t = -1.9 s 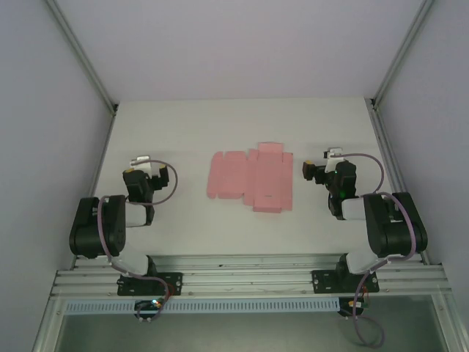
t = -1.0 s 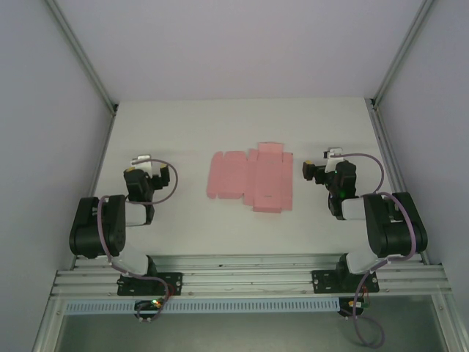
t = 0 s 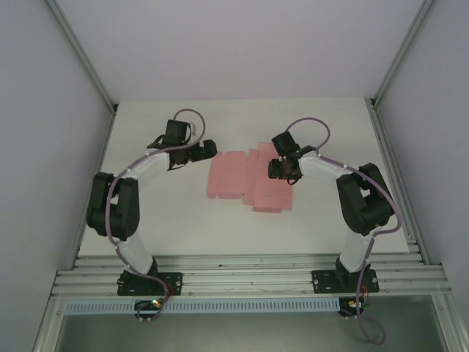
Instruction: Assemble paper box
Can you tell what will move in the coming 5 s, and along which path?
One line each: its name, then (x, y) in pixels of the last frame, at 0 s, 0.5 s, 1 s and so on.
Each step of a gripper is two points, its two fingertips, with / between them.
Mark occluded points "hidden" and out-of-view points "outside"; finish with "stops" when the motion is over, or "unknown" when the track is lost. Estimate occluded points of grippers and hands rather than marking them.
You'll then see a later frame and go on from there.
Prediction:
pink paper box: (251, 177) (253, 177) (255, 177) (253, 173) (251, 155) (273, 139) (270, 152) (268, 164) (265, 177) (262, 176) (258, 176)
robot's left gripper: (193, 153)/(214, 148) (208, 171)/(226, 163) (218, 176)/(233, 168) (226, 165)/(229, 164) (228, 147)/(228, 147) (235, 134)/(235, 134) (231, 134)/(231, 134) (198, 141)/(219, 146) (180, 161)/(205, 162) (191, 154)/(214, 154) (190, 147)/(213, 146)
robot's right gripper: (272, 171)/(285, 171) (276, 175)/(288, 176) (276, 174)/(287, 175) (275, 172)/(285, 174) (284, 161)/(296, 164) (300, 153)/(313, 152) (305, 153)/(305, 153) (302, 156)/(302, 156) (293, 169)/(293, 169) (280, 150)/(280, 150) (267, 157)/(267, 157)

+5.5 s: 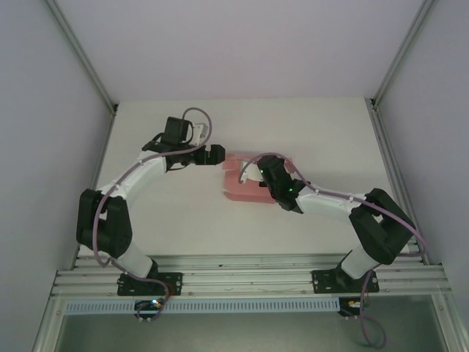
pink paper box: (255, 176) (252, 177) (245, 175) (242, 172) (241, 168) (240, 164) stops
robot's left gripper: (203, 153)/(224, 153) (214, 155)/(235, 158) (219, 146)/(242, 148) (199, 139)/(222, 139) (199, 146)/(212, 147) (209, 139)/(217, 141) (217, 140)/(220, 141) (228, 147)/(228, 147) (224, 150)/(235, 158) (196, 139)/(214, 147) (211, 134)/(220, 139)
robot's right gripper: (264, 157)/(264, 157) (262, 155)/(262, 155) (266, 157)/(266, 157) (270, 153)/(270, 153) (272, 151)/(272, 151) (269, 153)/(269, 153) (267, 154)/(267, 154) stops

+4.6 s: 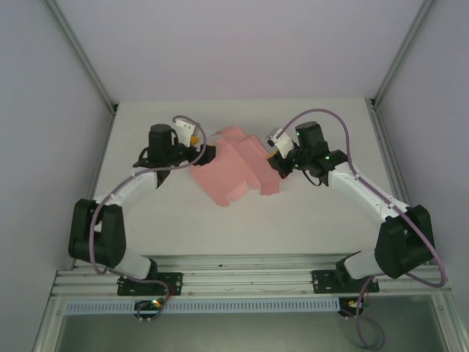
pink paper box: (239, 164) (238, 164) (240, 164) (244, 170) (247, 179) (245, 179) (244, 182) (245, 184) (247, 186) (250, 187) (252, 186)
robot's left gripper: (200, 137)/(217, 145) (214, 133)/(220, 137) (222, 139)/(222, 140) (234, 149)/(234, 149) (240, 163)/(240, 163) (224, 156)/(239, 169) (190, 160)/(213, 167) (175, 163)/(198, 161) (175, 159)/(195, 154) (210, 162)/(220, 163) (205, 170)/(219, 172)
robot's right gripper: (268, 157)/(268, 157) (267, 156)/(267, 156) (267, 156)/(267, 156) (268, 159)/(268, 159) (270, 165)/(270, 165) (269, 163)/(269, 163) (256, 160)/(256, 160) (250, 159)/(250, 159) (250, 158)/(250, 158) (251, 160)/(251, 160) (253, 162)/(253, 162)

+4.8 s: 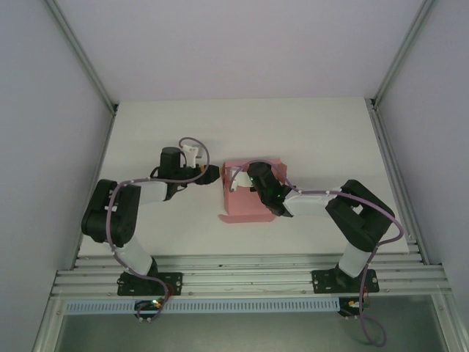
pink paper box: (252, 188) (252, 182) (252, 175) (250, 172) (248, 174) (251, 177) (251, 182) (251, 182) (255, 191) (256, 198) (256, 198)
robot's left gripper: (211, 167)/(222, 168) (201, 171)/(217, 174) (215, 173)/(225, 177) (225, 171)/(227, 172) (224, 171)/(224, 171) (199, 166)/(214, 169) (193, 157)/(209, 159) (222, 161)/(230, 166) (221, 172)/(229, 176) (219, 184)/(228, 189) (222, 173)/(232, 180)
robot's right gripper: (252, 162)/(252, 162) (257, 153)/(257, 153) (263, 150)/(263, 150) (268, 147)/(268, 147) (267, 151)/(267, 151) (269, 154)/(269, 154) (267, 157)/(267, 157) (263, 155)/(263, 155) (259, 164)/(259, 164) stops

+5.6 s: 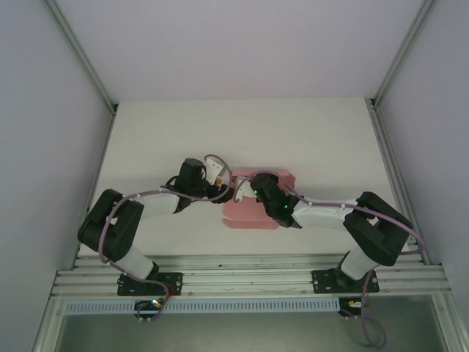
robot's left gripper: (223, 180)/(235, 188) (229, 179)/(241, 187) (234, 177)/(240, 181) (232, 178)/(240, 184) (212, 176)/(222, 181) (225, 176)/(232, 182) (235, 180)/(242, 186) (235, 179)/(239, 181) (236, 175)/(236, 175) (242, 179)/(242, 179) (242, 177)/(242, 177)
robot's right gripper: (260, 172)/(260, 172) (261, 173)/(261, 173) (263, 174)/(263, 174) (263, 175)/(263, 175) (261, 173)/(261, 173) (260, 174)/(260, 174) (260, 174)/(260, 174) (261, 174)/(261, 174) (258, 182)/(265, 168) (265, 162)/(284, 148) (246, 171)/(257, 164)

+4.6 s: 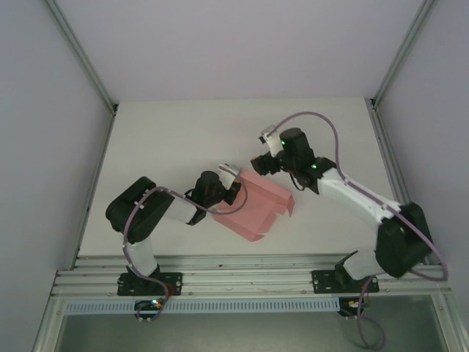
pink paper box: (253, 203) (250, 201) (248, 200) (247, 196) (243, 190) (237, 188) (236, 185) (236, 179) stops
robot's left gripper: (242, 179)/(243, 179) (241, 176)/(242, 177) (240, 173)/(242, 174) (242, 170)/(242, 171) (225, 161)/(226, 161) (219, 162)/(220, 163) (219, 160)/(220, 160) (213, 157)/(214, 157) (212, 157)/(213, 157) (215, 158)/(216, 158) (214, 161)/(214, 161)
robot's right gripper: (254, 157)/(271, 145) (245, 171)/(255, 165) (242, 173)/(251, 169) (244, 172)/(253, 167) (268, 154)/(293, 147) (268, 165)/(291, 159) (259, 170)/(281, 165) (268, 167)/(291, 165) (272, 172)/(296, 170) (257, 160)/(281, 155) (250, 166)/(272, 160)

